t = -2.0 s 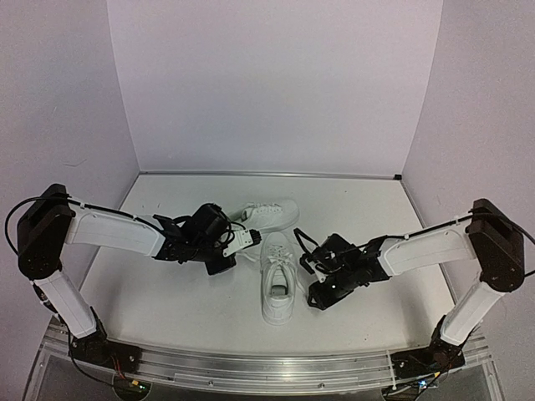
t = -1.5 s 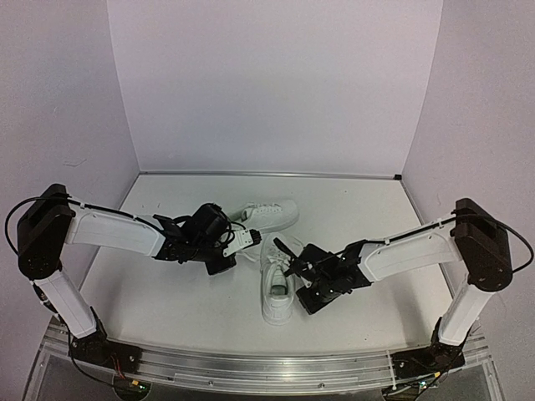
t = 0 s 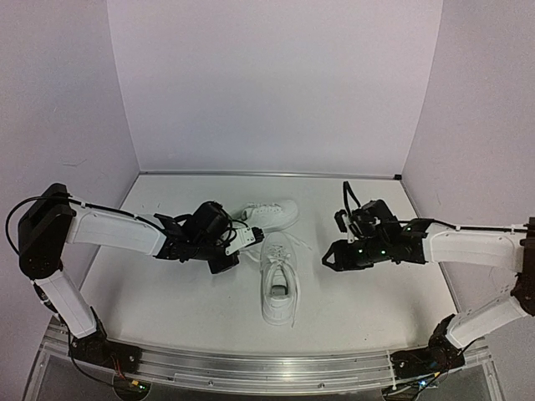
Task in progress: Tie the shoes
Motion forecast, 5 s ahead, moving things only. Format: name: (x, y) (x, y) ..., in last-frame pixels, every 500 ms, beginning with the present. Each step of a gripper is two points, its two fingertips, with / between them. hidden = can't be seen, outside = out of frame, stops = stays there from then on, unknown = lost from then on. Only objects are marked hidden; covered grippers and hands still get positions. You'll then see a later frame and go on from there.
left gripper: (239, 262)/(237, 260) (239, 262)/(237, 260) (239, 263)/(238, 260) (240, 263)/(239, 261) (244, 261)/(242, 259) (245, 235)/(244, 233) (239, 239)/(239, 236) (240, 259)/(241, 256) (256, 267)/(257, 264) (263, 270)/(264, 267) (266, 268)/(267, 265)
right gripper: (322, 261)/(323, 264) (301, 264)/(303, 268) (285, 264)/(288, 268) (282, 256)/(284, 259) (294, 236)/(297, 241) (287, 220)/(296, 231) (285, 233)/(295, 244) (285, 241)/(294, 250) (286, 245)/(295, 254) stops

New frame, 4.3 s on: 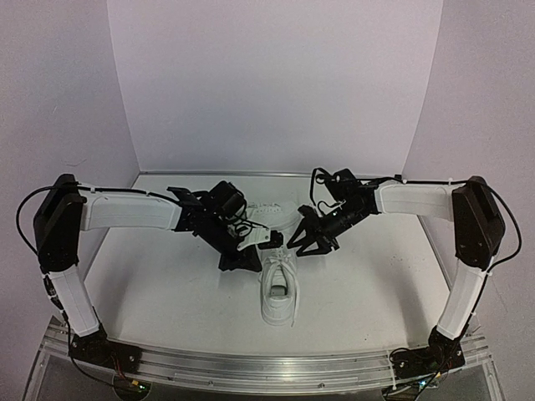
left gripper: (261, 272)/(262, 268) (265, 268)/(266, 265) (267, 266)/(268, 264) (266, 263)/(266, 261) (256, 269)/(257, 267) (244, 286)/(246, 283) (229, 307)/(231, 305) (224, 276)/(226, 273) (235, 256)/(238, 253) (249, 258)/(253, 254) (254, 262)/(258, 259)
right gripper: (287, 246)/(296, 255) (288, 247)/(298, 255) (289, 248)/(299, 256) (290, 249)/(299, 256) (290, 249)/(299, 256) (290, 249)/(299, 256) (288, 246)/(297, 254) (286, 246)/(295, 254) (284, 251)/(293, 258) (281, 256)/(291, 262) (283, 257)/(287, 259)

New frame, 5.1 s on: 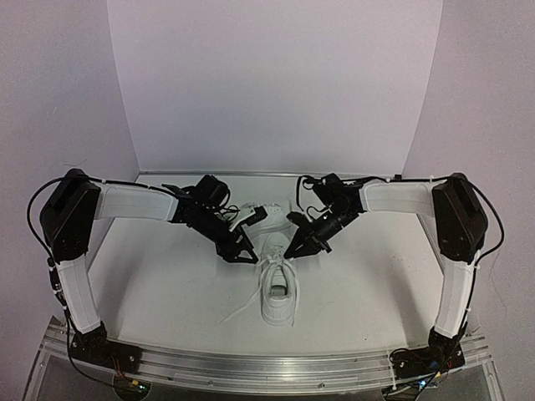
white sneaker with long laces: (278, 279) (278, 279) (278, 279) (278, 279) (276, 277) (273, 275) (271, 272) (279, 267) (289, 262) stops
white shoelace: (270, 277) (271, 275) (272, 274) (272, 272) (273, 269) (273, 265) (274, 261) (283, 254) (289, 250) stops
left gripper: (255, 263)/(258, 260) (259, 263)/(262, 260) (261, 261)/(265, 257) (259, 256)/(262, 253) (254, 251)/(256, 249) (249, 248)/(251, 245) (247, 244)/(248, 242) (253, 241)/(256, 237) (257, 242)/(259, 239) (257, 243)/(260, 240) (260, 246)/(262, 243)
right gripper: (284, 256)/(286, 258) (285, 250)/(288, 252) (286, 249)/(288, 251) (287, 249)/(290, 252) (291, 251)/(293, 254) (296, 255)/(299, 257) (302, 257)/(305, 259) (313, 247)/(316, 250) (321, 247)/(324, 250) (322, 246)/(324, 249) (321, 234)/(323, 236)

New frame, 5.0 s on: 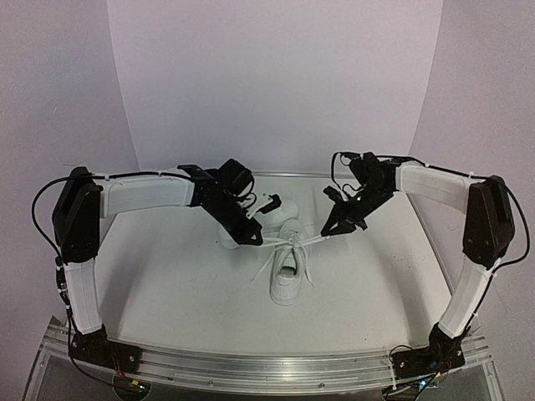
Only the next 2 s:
left gripper: (260, 246)/(262, 243) (257, 241)/(260, 238) (258, 242)/(261, 238) (246, 242)/(249, 238) (209, 187)/(229, 183)
right gripper: (321, 234)/(323, 236) (324, 241)/(325, 243) (328, 238)/(330, 240) (325, 235)/(339, 241) (329, 185)/(350, 200)

